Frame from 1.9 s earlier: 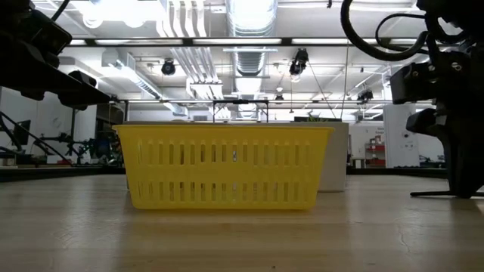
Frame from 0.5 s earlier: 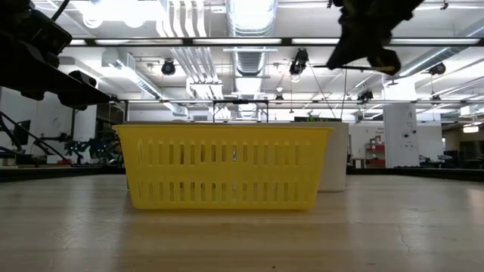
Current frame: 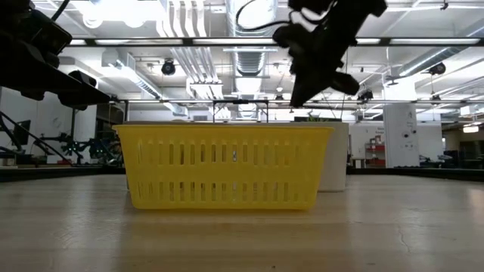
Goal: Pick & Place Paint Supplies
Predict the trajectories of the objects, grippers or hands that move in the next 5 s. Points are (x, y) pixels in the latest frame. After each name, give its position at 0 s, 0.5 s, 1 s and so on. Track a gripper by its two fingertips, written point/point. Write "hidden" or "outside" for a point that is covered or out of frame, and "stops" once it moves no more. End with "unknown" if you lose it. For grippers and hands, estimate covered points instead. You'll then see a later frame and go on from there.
robot's right gripper: (294, 104)/(294, 104) (282, 143)/(283, 143) (279, 152)/(280, 152) (277, 151)/(281, 152) (269, 116)/(272, 118) (311, 43)/(310, 46) (402, 49)/(398, 52) outside outside outside outside

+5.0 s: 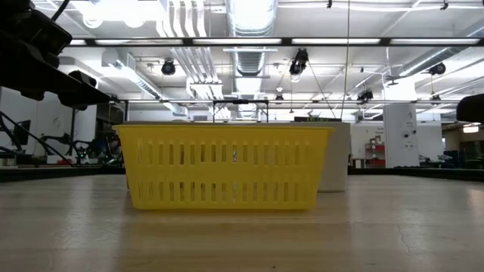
thin black paintbrush: hidden hidden hidden (382, 57) (349, 79) (315, 110) hidden hidden hidden hidden hidden
robot's right gripper: outside outside outside (411, 65)/(410, 65) (337, 67)/(337, 68) (311, 108)/(312, 108) (302, 132)/(303, 133) (301, 154)/(302, 154) (300, 154)/(300, 154) (293, 146)/(297, 150) (287, 138)/(293, 144)

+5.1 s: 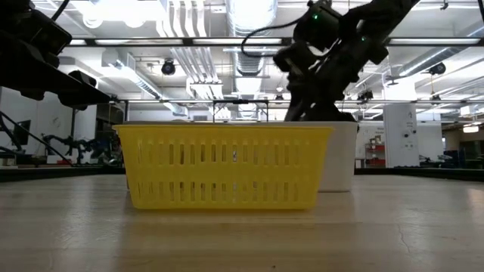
robot's left gripper: (108, 100)/(79, 90) (108, 100)/(79, 90) (108, 100)/(79, 90) (108, 100)/(79, 90) (108, 100)/(79, 90) (108, 100)/(79, 90) (108, 100)/(79, 90) (108, 100)/(79, 90) (107, 101)/(84, 78) (77, 87)/(54, 51) outside
robot's right gripper: (284, 130)/(289, 136) (276, 48)/(277, 53) (308, 27)/(308, 32) (357, 39)/(355, 44) (378, 46)/(375, 51) (375, 73)/(373, 78) stops

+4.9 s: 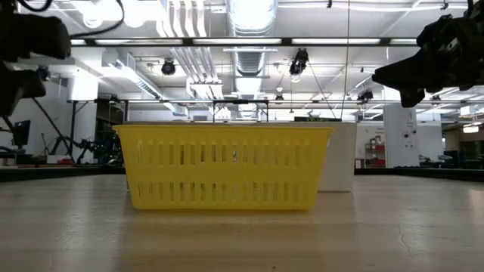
blue-handled scissors: hidden hidden hidden hidden hidden hidden (1, 180) (18, 105) (91, 71) (159, 54) (198, 104)
robot's left gripper: (5, 115)/outside outside outside outside outside outside outside (12, 115)/(11, 115) (67, 57)/(67, 56) (136, 66)/(137, 66) (166, 112)/(166, 112)

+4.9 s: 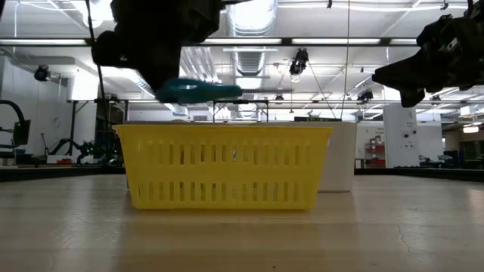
blue-handled scissors: (198, 91) (198, 152) (199, 168) (201, 185) (201, 191) stops
robot's left gripper: (170, 99)/(170, 99) (166, 149)/(166, 149) (170, 151)/(173, 151) (166, 130)/(173, 128) (91, 60)/(99, 57) outside outside outside outside outside outside

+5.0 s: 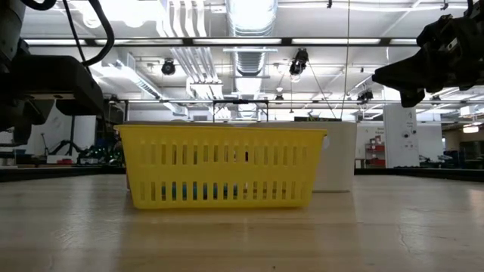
orange-handled scissors: hidden hidden hidden hidden hidden hidden (61, 78) (152, 56) (193, 73) (210, 98) hidden
robot's left gripper: outside outside outside outside outside outside (66, 64)/(66, 63) (149, 36)/(149, 35) (185, 67)/(185, 66) (188, 105)/(187, 105) (175, 126)/(174, 125)

